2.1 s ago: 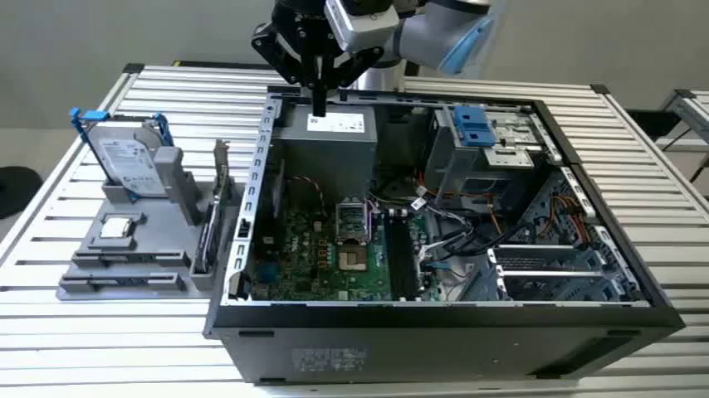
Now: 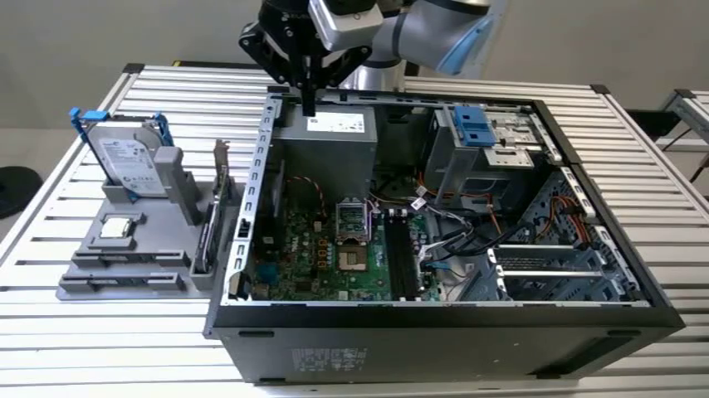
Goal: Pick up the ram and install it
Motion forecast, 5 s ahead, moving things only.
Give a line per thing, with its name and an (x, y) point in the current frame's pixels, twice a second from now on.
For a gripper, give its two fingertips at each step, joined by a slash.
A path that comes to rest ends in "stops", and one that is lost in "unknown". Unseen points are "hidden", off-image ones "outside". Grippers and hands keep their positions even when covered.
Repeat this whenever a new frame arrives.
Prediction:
gripper: (311, 112)/(311, 112) (306, 111)/(306, 111) (301, 111)/(301, 111) (296, 111)/(296, 111) (293, 111)/(293, 111) (291, 111)/(291, 111) (289, 111)/(289, 111) (287, 111)/(287, 111) (284, 111)/(284, 111) (280, 111)/(280, 111) (276, 111)/(276, 111)

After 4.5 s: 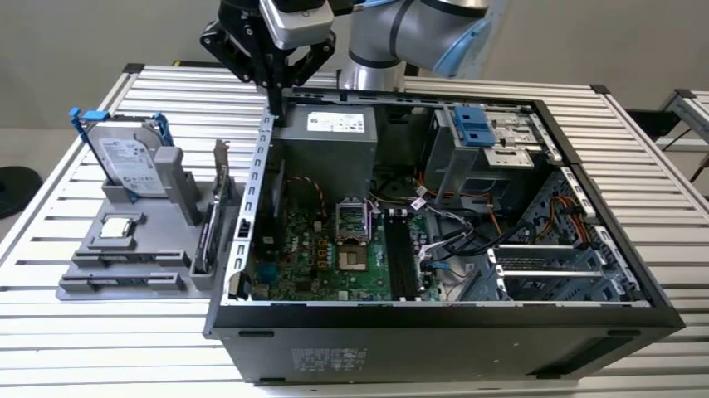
gripper: (280, 111)/(280, 111) (276, 111)/(276, 111) (271, 110)/(271, 110) (267, 110)/(267, 110) (261, 110)/(261, 110) (256, 110)/(256, 110) (251, 110)/(251, 110) (246, 110)/(246, 110) (241, 110)/(241, 110) (235, 110)/(235, 110) (230, 109)/(230, 109)

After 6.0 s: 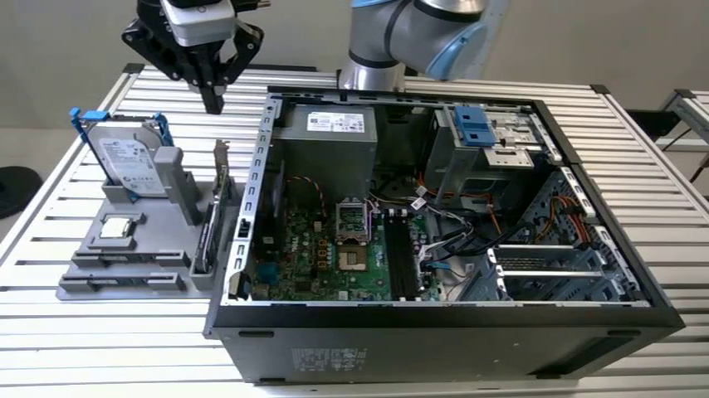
gripper: (217, 109)/(217, 109) (211, 109)/(211, 109) (205, 109)/(205, 109) (198, 109)/(198, 109) (191, 108)/(191, 108) (184, 108)/(184, 108) (178, 108)/(178, 108) (171, 108)/(171, 108) (165, 108)/(165, 108) (158, 108)/(158, 108) (150, 108)/(150, 108)

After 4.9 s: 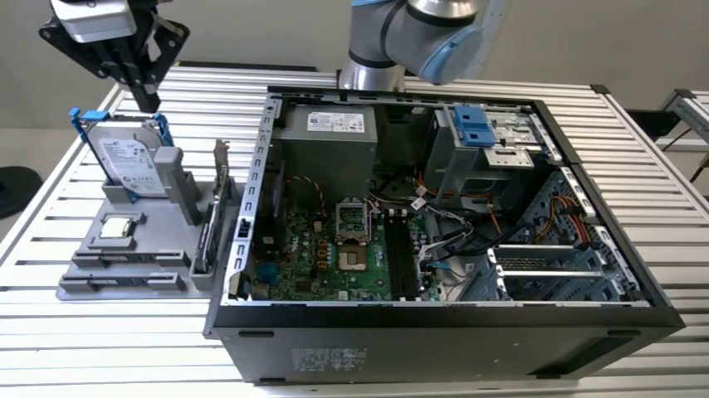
gripper: (152, 108)/(152, 108) (145, 107)/(145, 107) (137, 107)/(137, 107) (130, 107)/(130, 107) (124, 107)/(124, 107) (115, 107)/(115, 107) (107, 106)/(107, 106) (100, 106)/(100, 106) stops

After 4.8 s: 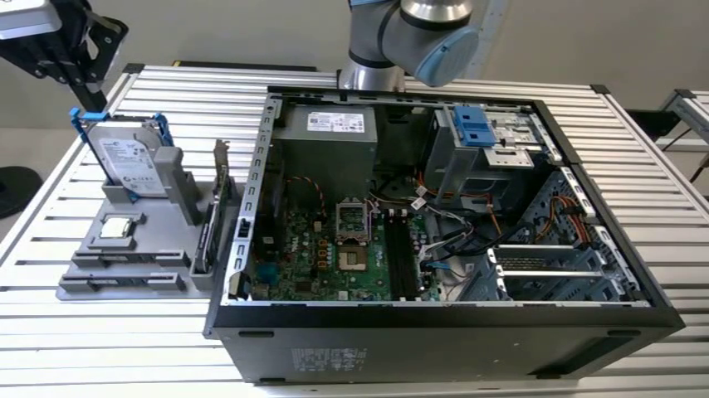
gripper: (97, 107)/(97, 107) (96, 109)/(96, 109) (95, 112)/(95, 112) (93, 114)/(93, 114) (92, 116)/(92, 116) (90, 120)/(90, 120) (87, 124)/(87, 124) (84, 128)/(84, 128) (81, 133)/(81, 133) (79, 138)/(79, 138) (76, 142)/(76, 142)

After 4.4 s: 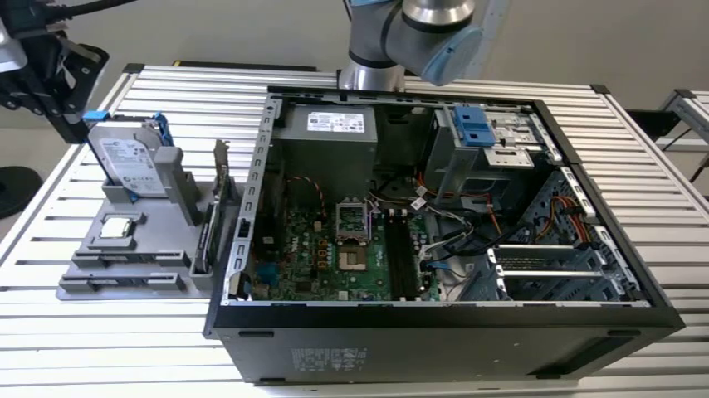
gripper: (79, 137)/(79, 137) (76, 141)/(76, 141) (73, 145)/(73, 145) (70, 149)/(70, 149) (67, 152)/(67, 152) (64, 155)/(64, 155) (62, 157)/(62, 157) (59, 159)/(59, 159) (57, 162)/(57, 162) (55, 165)/(55, 165) (53, 166)/(53, 166)

